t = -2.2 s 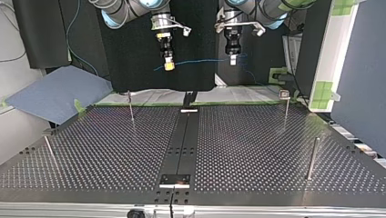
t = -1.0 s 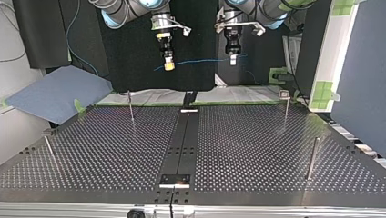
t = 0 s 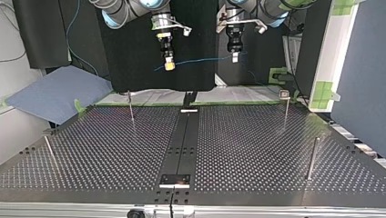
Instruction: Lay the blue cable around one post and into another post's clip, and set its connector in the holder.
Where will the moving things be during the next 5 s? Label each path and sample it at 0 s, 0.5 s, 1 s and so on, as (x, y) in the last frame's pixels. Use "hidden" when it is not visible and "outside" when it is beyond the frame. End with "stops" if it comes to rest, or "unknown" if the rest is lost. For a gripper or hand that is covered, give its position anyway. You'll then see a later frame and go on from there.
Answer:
blue cable: (218, 59) (225, 56) (225, 57) (221, 61) (215, 67) (211, 76) (209, 84) (215, 88) (230, 92) (248, 97) (267, 104)
robot's left gripper: (234, 61) (234, 61) (233, 64) (232, 69) (238, 73) (241, 82) (246, 89) (258, 88) (275, 100) (298, 107) (326, 120)
robot's right gripper: (170, 66) (185, 62) (183, 56) (178, 60) (169, 68) (162, 78) (157, 90) (161, 96) (171, 100) (177, 100) (188, 109)

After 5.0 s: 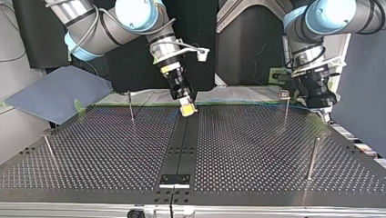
blue cable: (267, 104) (278, 120) (286, 132) (299, 143) (297, 151) (294, 152) (290, 153) (285, 155) (281, 155) (278, 154) (275, 154)
robot's left gripper: (326, 120) (337, 139) (355, 154) (379, 176) (371, 173) (356, 168) (344, 166) (338, 165) (332, 163) (330, 162) (324, 157)
robot's right gripper: (188, 109) (198, 116) (199, 127) (211, 130) (211, 148) (214, 156) (215, 157) (209, 156) (197, 155) (197, 151) (191, 146)

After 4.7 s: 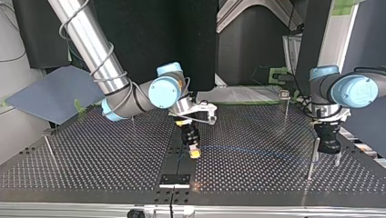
blue cable: (277, 154) (273, 154) (269, 155) (265, 157) (260, 149) (257, 142) (254, 133) (250, 126) (246, 121) (244, 119) (242, 119)
robot's left gripper: (328, 161) (314, 153) (310, 151) (308, 151) stops
robot's right gripper: (195, 150) (186, 143) (179, 136) (166, 130) (159, 122) (158, 105) (158, 85) (149, 70) (141, 53) (132, 52) (122, 67)

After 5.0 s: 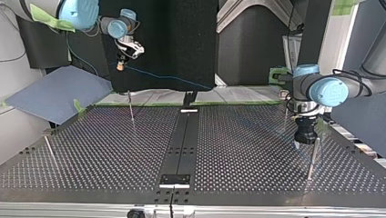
robot's left gripper: (306, 150) (305, 150) (304, 150) (303, 150) (303, 150) (303, 150) (302, 150) (300, 148) (293, 136) (291, 127) (284, 113)
robot's right gripper: (122, 66) (112, 81) (100, 91) (94, 98) (105, 92) (108, 89) stops

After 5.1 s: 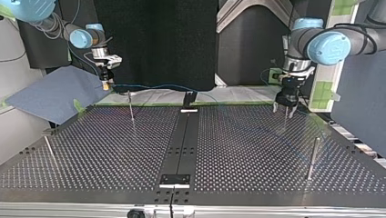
robot's left gripper: (283, 113) (305, 127) (344, 137) (365, 144) (351, 144) (325, 133) (310, 120) (318, 108) (329, 109) (332, 113) (333, 113)

